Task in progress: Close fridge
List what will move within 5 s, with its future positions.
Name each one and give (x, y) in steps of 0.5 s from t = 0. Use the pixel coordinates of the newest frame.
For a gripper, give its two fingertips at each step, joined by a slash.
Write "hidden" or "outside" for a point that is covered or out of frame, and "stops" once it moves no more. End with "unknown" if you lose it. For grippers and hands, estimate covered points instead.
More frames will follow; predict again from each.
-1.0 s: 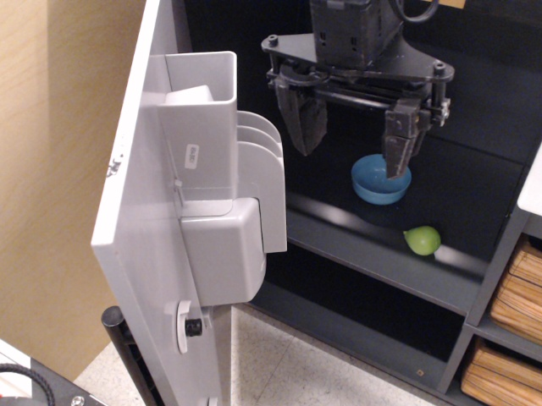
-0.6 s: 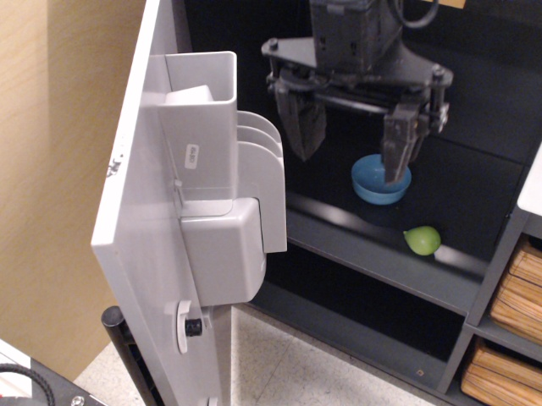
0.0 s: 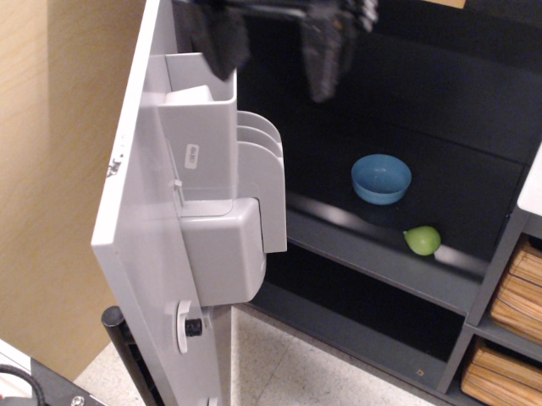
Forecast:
silver toy fridge door: (186, 218) (186, 218) (186, 218) (256, 217) (318, 205) (331, 199) (331, 199) (334, 197) (347, 186) (354, 176) (357, 172)
black robot gripper: (224, 79)/(320, 101) (114, 109)/(214, 124) (102, 173)/(198, 175) (210, 173)/(310, 168) (340, 126)/(450, 119) (265, 154)/(360, 162) (233, 213)/(308, 234) (258, 204)/(328, 221) (305, 184)/(376, 198) (327, 168)/(396, 180) (332, 167)/(399, 180)

